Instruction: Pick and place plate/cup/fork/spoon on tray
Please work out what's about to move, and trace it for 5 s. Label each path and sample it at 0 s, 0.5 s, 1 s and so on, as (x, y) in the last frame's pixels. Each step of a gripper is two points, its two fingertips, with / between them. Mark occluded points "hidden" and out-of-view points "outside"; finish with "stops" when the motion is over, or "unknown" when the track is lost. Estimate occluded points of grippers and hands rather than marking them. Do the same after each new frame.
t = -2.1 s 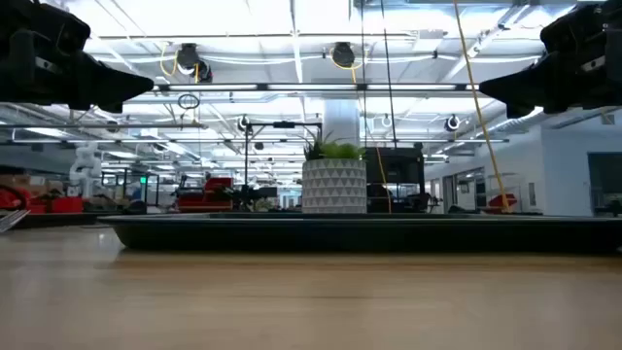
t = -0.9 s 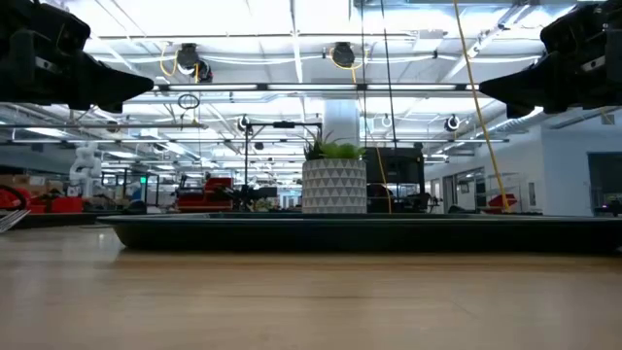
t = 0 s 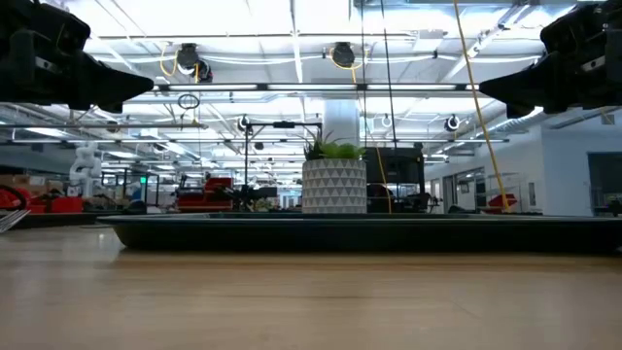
robot's left gripper: (153, 85)/(151, 84) (153, 85)/(151, 84) (153, 80)/(152, 79) (156, 78)/(155, 76) outside outside outside outside outside outside outside
robot's right gripper: (485, 97)/(485, 97) (485, 97)/(485, 97) (485, 97)/(485, 97) (485, 97)/(485, 97) (485, 97)/(485, 97) (484, 95)/(484, 95) (493, 88)/(493, 88) (476, 12)/(476, 12) (422, 29)/(422, 29) (418, 34)/(418, 35) (415, 38)/(415, 39)

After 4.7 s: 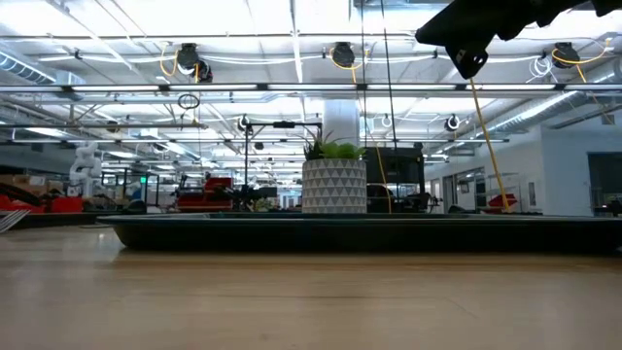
blue cup: hidden hidden hidden hidden hidden hidden (37, 60) (133, 73) (234, 94) (259, 130) (258, 167)
robot's left gripper: outside outside outside outside outside outside outside (147, 10)/(146, 10) (224, 71)/(224, 71) (249, 112)/(249, 112) (249, 148)/(248, 148)
robot's right gripper: (418, 34)/(418, 35) (412, 43)/(412, 44) (413, 45)/(413, 46) (413, 45)/(413, 46) (414, 46)/(413, 46) (414, 46)/(414, 47) (415, 45)/(415, 46) (417, 54)/(416, 55) (418, 80)/(417, 80) (419, 88)/(419, 88) (422, 93)/(422, 93)

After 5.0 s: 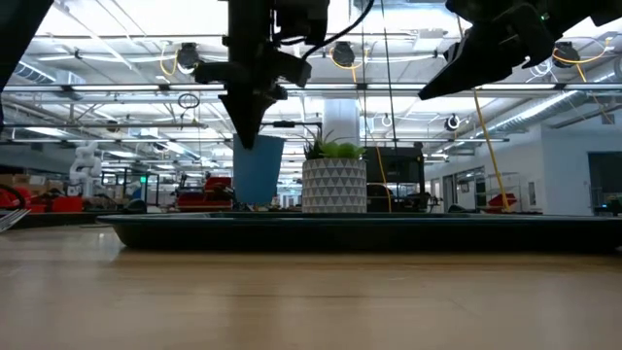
blue cup: (258, 169) (250, 179) (242, 189) (237, 193) stops
robot's left gripper: (249, 148)/(248, 148) (250, 153)/(250, 153) (249, 170)/(249, 170) (242, 179)/(245, 179) (245, 176)/(247, 177) (248, 117)/(251, 116) (252, 45)/(254, 43) (241, 37)/(241, 34) (219, 8)/(217, 1) outside outside
robot's right gripper: (422, 93)/(422, 93) (424, 95)/(424, 95) (425, 96)/(425, 96) (425, 96)/(425, 96) (425, 96)/(425, 96) (439, 76)/(434, 83) (533, 26)/(507, 62) outside outside stops

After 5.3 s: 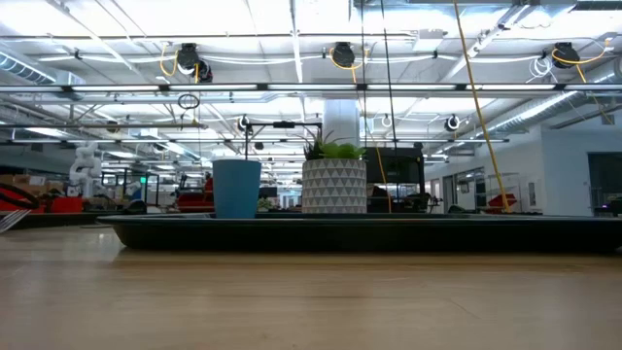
blue cup: (236, 193) (236, 193) (236, 193) (236, 193) (236, 193) (236, 193) (236, 193) (236, 193) (220, 193) stops
green plate: hidden hidden hidden hidden hidden hidden hidden (607, 194) (612, 216) hidden (596, 106)
black tray: (367, 232) (367, 232) (367, 232) (367, 232) (367, 232) (367, 232) (367, 232) (367, 232) (351, 231) stops
robot's left gripper: outside outside outside outside outside outside outside outside outside outside (273, 27)/(251, 22)

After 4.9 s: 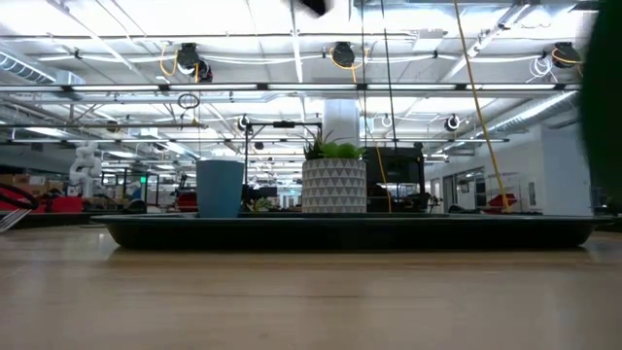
blue cup: (220, 193) (220, 193) (220, 193) (222, 194) (233, 194) (245, 194) stops
green plate: (610, 112) (538, 72) (476, 10) hidden hidden (344, 75) (334, 133) (331, 166) (334, 181) (338, 194) (337, 209)
black tray: (351, 231) (351, 231) (351, 231) (354, 231) (367, 231) (380, 230) stops
robot's left gripper: (311, 13)/(294, 6) (127, 117)/(93, 122) (54, 221)/(30, 240) (98, 236)/(86, 255) (127, 233)/(120, 251) (97, 155)/(84, 163) (135, 27)/(127, 25) (141, 29)/(134, 27) (144, 25)/(136, 22) (149, 14)/(141, 9) (151, 11)/(142, 5)
robot's right gripper: outside outside outside outside outside (394, 34)/(394, 34) (383, 129)/(383, 129) (390, 172)/(390, 172) (402, 184)/(402, 183) (403, 187)/(399, 185) (386, 181)/(379, 177)

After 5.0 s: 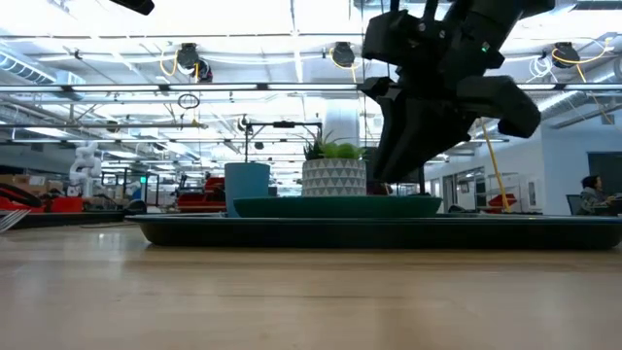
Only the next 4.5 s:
metal fork: (10, 222) (10, 222) (10, 222) (10, 222) (10, 222) (10, 222) (12, 222) (13, 222) (18, 222) (37, 218)
robot's left gripper: (151, 11)/(142, 5) (158, 44)/(157, 43) (139, 84)/(144, 83) (84, 103)/(94, 103) outside outside outside outside outside outside
robot's right gripper: (386, 181)/(379, 177) (373, 80)/(370, 80) (415, 28)/(411, 32) (431, 15)/(425, 19) (435, 12)/(428, 16) (434, 11)/(428, 16) (434, 11)/(428, 16) (434, 11)/(428, 16) (434, 11)/(428, 16) (432, 7)/(426, 12)

